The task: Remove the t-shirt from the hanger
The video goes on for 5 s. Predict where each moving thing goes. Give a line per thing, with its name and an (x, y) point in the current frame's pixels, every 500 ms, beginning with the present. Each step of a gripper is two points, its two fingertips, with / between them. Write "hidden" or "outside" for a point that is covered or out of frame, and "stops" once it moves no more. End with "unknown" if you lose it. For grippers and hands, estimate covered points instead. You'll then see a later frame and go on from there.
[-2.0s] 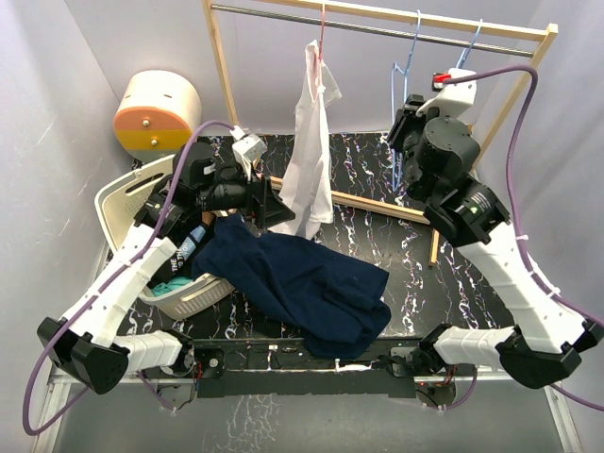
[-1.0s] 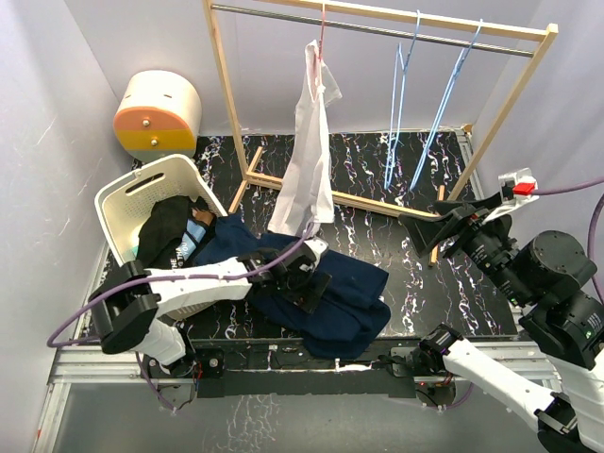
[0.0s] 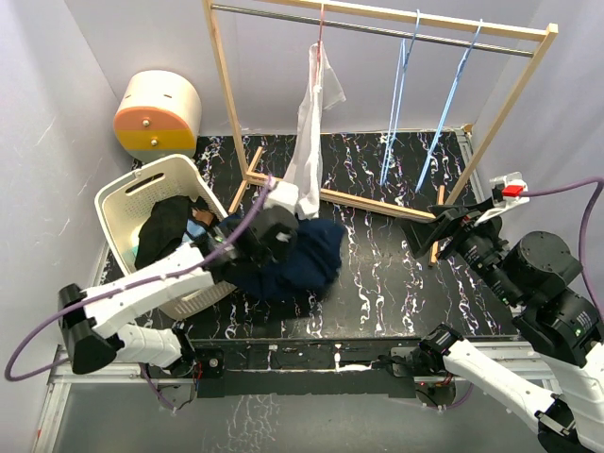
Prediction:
navy blue t-shirt: (281, 257) (244, 244) (210, 244) (188, 244) (186, 244) stops
white t-shirt: (311, 138) (297, 140) (281, 143) (273, 145) (274, 145) (275, 146) (275, 147) (275, 149) (274, 149) (269, 151) (286, 154)
pink wire hanger: (318, 68) (309, 70) (299, 72) (293, 74) (294, 74) (294, 75) (296, 75) (297, 76) (297, 76) (295, 76) (307, 76)
robot's left gripper: (280, 236)/(280, 236) (194, 164)/(194, 164) (154, 188)/(154, 188) (148, 231)/(148, 231) (149, 248)/(149, 248) (132, 245)/(133, 245) (126, 246)/(126, 246) (151, 250)/(176, 234) (146, 232)/(176, 211) (145, 224)/(174, 204) (145, 220)/(175, 202)
robot's right gripper: (397, 215)/(429, 205) (392, 212)/(425, 202) (383, 212)/(415, 202) (376, 213)/(407, 202) (369, 214)/(399, 202) (362, 213)/(392, 201) (355, 214)/(385, 202) (324, 211)/(349, 194) (277, 134)/(306, 123) (247, 79)/(279, 78) (276, 114)/(301, 113)

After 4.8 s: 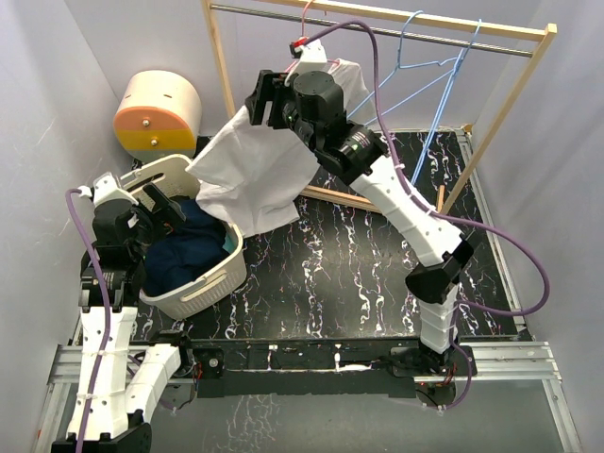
white t-shirt: (270, 151) (308, 157) (311, 160) (313, 159) (322, 154) (336, 196) (340, 260) (335, 266) (333, 269) (320, 268) (306, 266)
pink wire hanger: (297, 76) (321, 77) (317, 77) (327, 76) (329, 71) (329, 116) (322, 203) (306, 209) (307, 213) (296, 216) (284, 220)
robot's left gripper: (144, 223)/(174, 204) (147, 218)/(177, 200) (161, 194)/(189, 181) (188, 161)/(204, 158) (199, 155)/(218, 155) (256, 135)/(267, 144) (297, 144)/(298, 168) (323, 167)/(320, 190) (335, 194)/(335, 194) (326, 185)/(326, 185) (312, 196)/(312, 196)
robot's right gripper: (249, 100)/(277, 99) (319, 125)/(346, 125) (312, 126)/(349, 123) (331, 124)/(332, 124) (343, 104)/(344, 104) (360, 160)/(361, 159) (365, 243)/(365, 242) (352, 246)/(353, 245) (358, 247)/(365, 240) (386, 268)/(403, 254) (402, 259)/(419, 242)

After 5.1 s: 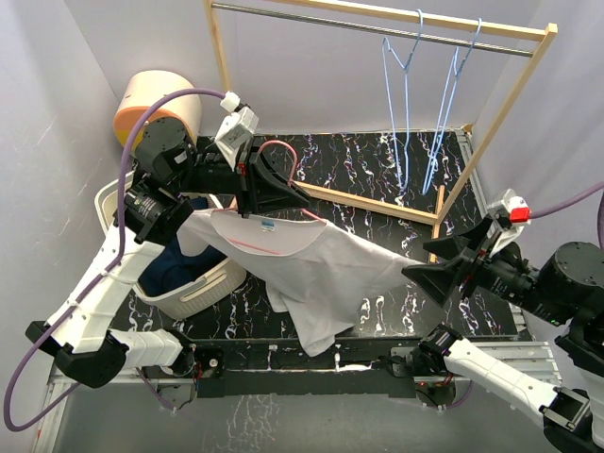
white t-shirt: (303, 266) (299, 268) (315, 264) (302, 271) (292, 273) (287, 271) (274, 279) (278, 279) (290, 278) (303, 284) (304, 284)
pink wire hanger: (282, 220) (279, 220) (267, 219) (260, 223) (280, 219) (289, 215) (298, 222) (306, 225) (334, 231) (370, 218) (370, 151)
robot's left gripper: (310, 198)/(310, 199) (308, 198)/(308, 198) (290, 197)/(290, 197) (272, 211)/(272, 211) (282, 200)/(282, 200) (305, 186)/(305, 186) (317, 195)/(317, 195) (321, 199)/(321, 199) (343, 192)/(343, 193) (300, 165)/(315, 182) (274, 181)/(294, 196)
robot's right gripper: (401, 264)/(420, 242) (376, 273)/(377, 272) (442, 231)/(443, 231) (436, 239)/(437, 239) (428, 246)/(429, 246) (413, 250)/(426, 249) (375, 245)/(385, 235) (342, 231)/(347, 225) (370, 232)/(372, 231) (391, 232)/(392, 231) (386, 155)/(387, 155)

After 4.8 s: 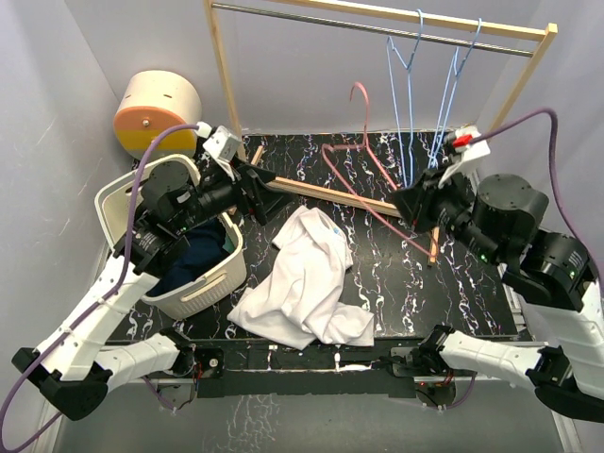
white t-shirt: (304, 284) (304, 284) (304, 284) (304, 284) (304, 284) (304, 284) (300, 283) (260, 223) (201, 187) (174, 219) (178, 246)
pink wire hanger: (374, 177) (364, 102) (372, 87) (368, 85) (364, 83) (349, 90) (350, 87) stops
robot's left gripper: (276, 174)/(296, 191) (269, 187)/(289, 200) (269, 200)/(287, 209) (273, 210)/(291, 219) (287, 226)/(304, 237) (301, 282)/(326, 300) (296, 281)/(307, 288) (259, 206)/(259, 206) (162, 107)/(162, 107) (176, 208)/(176, 208) (181, 245)/(200, 241)
robot's right gripper: (388, 191)/(389, 191) (372, 123)/(373, 123) (375, 104)/(376, 104) (367, 111)/(370, 110) (369, 185)/(400, 169) (378, 224)/(406, 205) (381, 227)/(408, 209) (381, 226)/(409, 209) (376, 227)/(404, 211) (370, 228)/(398, 212) (368, 228)/(396, 212)

